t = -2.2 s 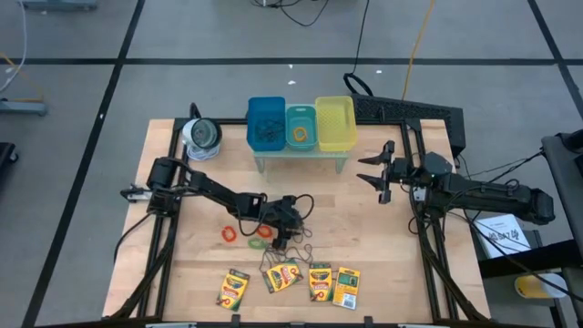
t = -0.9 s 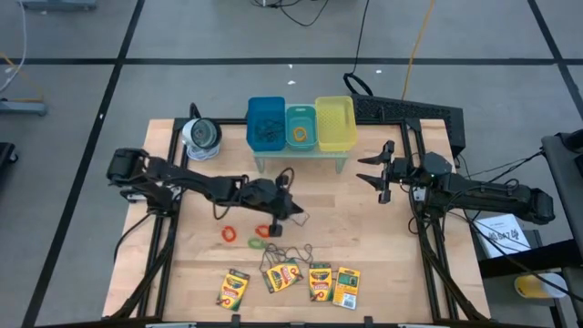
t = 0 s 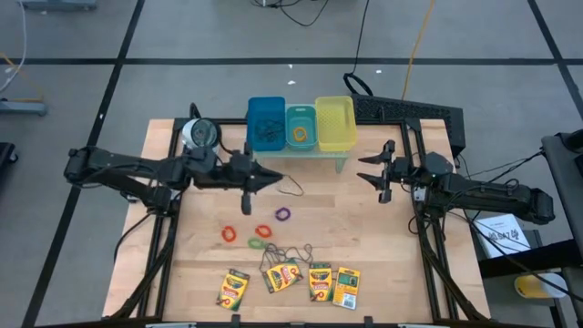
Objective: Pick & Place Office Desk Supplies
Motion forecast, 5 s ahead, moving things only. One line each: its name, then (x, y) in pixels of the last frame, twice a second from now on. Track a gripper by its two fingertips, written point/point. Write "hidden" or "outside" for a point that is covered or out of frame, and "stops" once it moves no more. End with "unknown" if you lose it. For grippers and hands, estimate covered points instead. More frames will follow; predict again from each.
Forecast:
thin black elastic band: (291, 186) (284, 158) (273, 133) (269, 120) (272, 127) (271, 133) stops
robot's left gripper: (283, 175)/(283, 177) (277, 148)/(277, 150) (266, 113)/(267, 114) (267, 102)/(268, 103) (272, 107)/(273, 108) (263, 114)/(264, 117) (251, 158)/(252, 160) (256, 190)/(257, 192) (227, 216)/(229, 218) (215, 222)/(223, 227) (218, 223)/(226, 230)

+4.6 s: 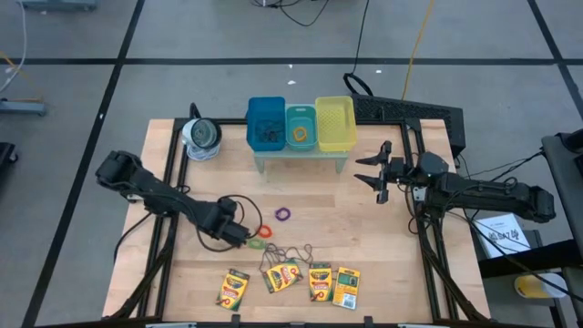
red spiral hair tie: hidden hidden hidden hidden (280, 195) (298, 176) (307, 178) (312, 179) stops
robot's left gripper: (214, 221)/(224, 228) (219, 225)/(227, 231) (225, 230)/(229, 233) (246, 216)/(247, 217) (286, 182)/(286, 183) (299, 168)/(300, 169) (309, 171)/(309, 172) (315, 174)/(315, 175) (314, 174)/(315, 176) (315, 174)/(315, 177) (311, 169)/(315, 178)
robot's right gripper: (354, 174)/(355, 162) (354, 174)/(355, 162) (354, 174)/(355, 162) (354, 174)/(355, 161) (351, 174)/(352, 162) (342, 181)/(342, 170) (329, 187)/(329, 176) (311, 191)/(311, 180) (305, 190)/(305, 179) stops

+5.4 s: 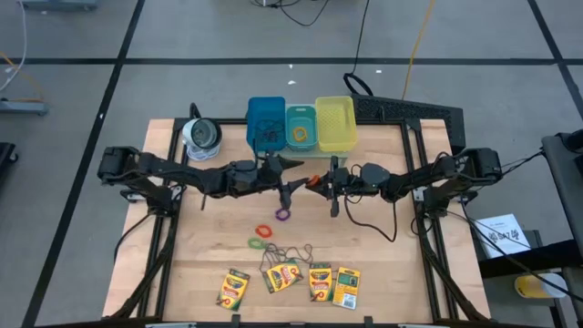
red spiral hair tie: (313, 180) (316, 175) (311, 145) (308, 126) (308, 126) (305, 130) (304, 127) (300, 132) stops
robot's left gripper: (303, 163)/(309, 179) (270, 165)/(274, 182) (247, 161)/(253, 175) (247, 159)/(253, 173) (247, 159)/(253, 173) (247, 159)/(253, 172) (247, 159)/(253, 171) (247, 159)/(253, 171) (249, 165)/(254, 178) (259, 204)/(260, 218) (253, 226)/(254, 240)
robot's right gripper: (305, 186)/(305, 184) (308, 179)/(308, 177) (300, 147)/(300, 146) (302, 129)/(302, 128) (301, 132)/(304, 125) (301, 138)/(304, 130) (302, 135)/(304, 126) (305, 137)/(308, 128) (304, 153)/(305, 143) (315, 170)/(314, 160) (320, 171)/(320, 161)

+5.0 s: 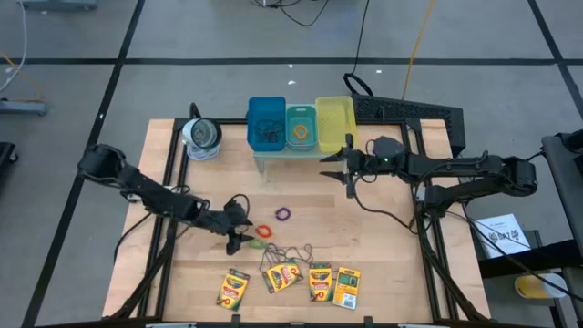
green spiral hair tie: (257, 243) (258, 247) (259, 247) (259, 244) (256, 235) (267, 215) (281, 194) (295, 188) stops
robot's left gripper: (253, 226)/(254, 240) (255, 233)/(257, 247) (249, 235)/(251, 249) (249, 242)/(249, 245) (251, 234)/(251, 234) (264, 214)/(265, 215) (278, 193)/(278, 193) (293, 188)/(293, 189) (294, 188)/(294, 190) (294, 188)/(294, 190) (293, 180)/(295, 187)
robot's right gripper: (320, 171)/(320, 161) (322, 172)/(322, 162) (322, 172)/(322, 162) (322, 173)/(322, 163) (322, 173)/(322, 163) (322, 173)/(322, 163) (318, 177)/(319, 168) (306, 192)/(305, 179) (303, 192)/(301, 181) (302, 187)/(302, 184) (302, 186)/(302, 185)

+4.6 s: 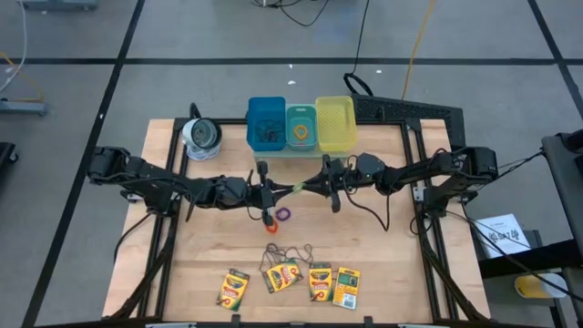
green spiral hair tie: (298, 188) (298, 188) (295, 185) (290, 161) (291, 143) (295, 138) stops
robot's left gripper: (294, 188)/(294, 189) (293, 178)/(295, 188) (264, 158)/(272, 174) (240, 156)/(248, 166) (237, 159)/(245, 168) (237, 159)/(245, 168) (237, 160)/(245, 168) (252, 182)/(255, 192) (277, 223)/(276, 237) (281, 240)/(279, 253) (281, 240)/(279, 253)
robot's right gripper: (302, 186)/(302, 185) (302, 186)/(302, 185) (302, 180)/(302, 179) (292, 160)/(292, 159) (304, 120)/(304, 120) (305, 121)/(307, 117) (301, 140)/(302, 131) (308, 174)/(305, 164) (326, 178)/(324, 168) (338, 181)/(335, 170) (340, 183)/(338, 173)

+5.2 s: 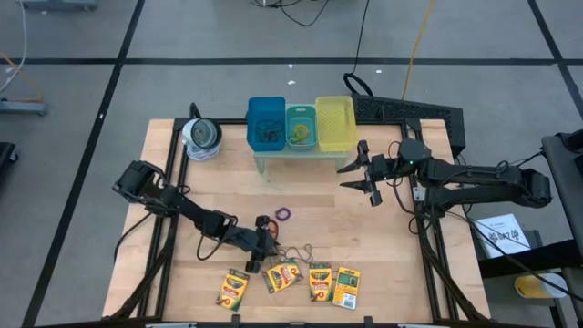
thin black elastic band: (277, 251) (278, 251) (279, 251) (282, 250) (288, 242) (287, 215) (280, 175) (272, 135) (268, 115) (267, 114) (269, 127)
robot's left gripper: (280, 246)/(278, 256) (280, 248)/(279, 254) (280, 247)/(280, 253) (284, 248)/(284, 249) (291, 240)/(291, 241) (288, 212)/(288, 213) (278, 169)/(278, 169) (269, 124)/(269, 124) (265, 105)/(266, 106) (264, 105)/(266, 106) (267, 110)/(272, 114)

